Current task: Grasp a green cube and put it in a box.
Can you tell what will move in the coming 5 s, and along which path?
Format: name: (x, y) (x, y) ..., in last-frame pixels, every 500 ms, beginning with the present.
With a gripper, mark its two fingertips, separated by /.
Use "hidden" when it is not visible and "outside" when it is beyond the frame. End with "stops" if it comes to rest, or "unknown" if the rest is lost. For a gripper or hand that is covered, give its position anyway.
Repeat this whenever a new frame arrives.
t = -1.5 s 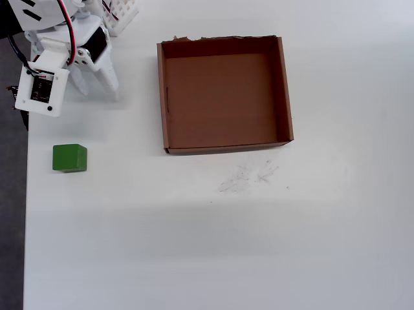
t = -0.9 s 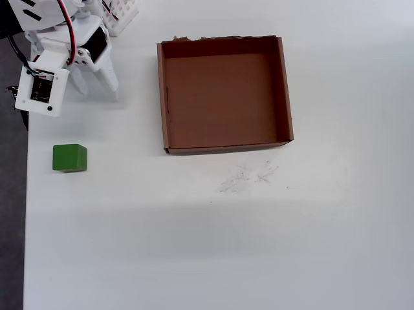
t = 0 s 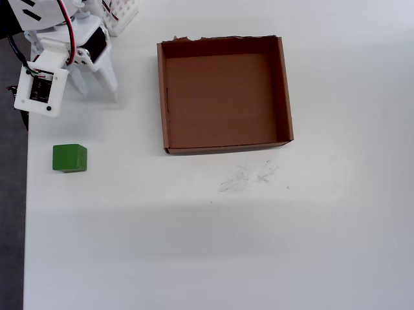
green cube: (69, 158) (69, 158) (69, 158) (69, 158) (69, 158) (69, 158) (74, 153) (78, 148) stops
gripper: (87, 90)/(97, 93) (78, 92)/(96, 98) (41, 123)/(68, 130) (41, 166)/(67, 174) (58, 172)/(80, 177) (62, 175)/(73, 177) (63, 172)/(71, 174) (66, 163)/(74, 165) (61, 166)/(80, 170) (62, 164)/(79, 167) (69, 164)/(78, 166)

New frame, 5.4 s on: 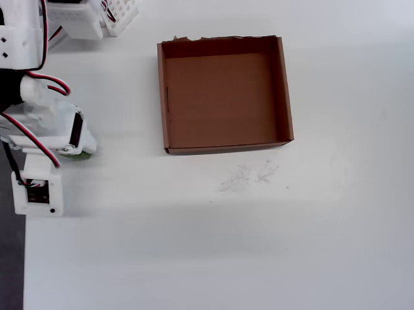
green cube: (76, 146) (108, 149) (168, 126) (204, 126) (221, 130) stops
gripper: (68, 159)/(75, 161) (89, 162)/(97, 165) (156, 135)/(165, 136) (193, 109)/(203, 109) (193, 106)/(205, 105) (161, 109)/(178, 111) (100, 113)/(112, 113) (93, 99)/(102, 99) (93, 92)/(100, 92) stops

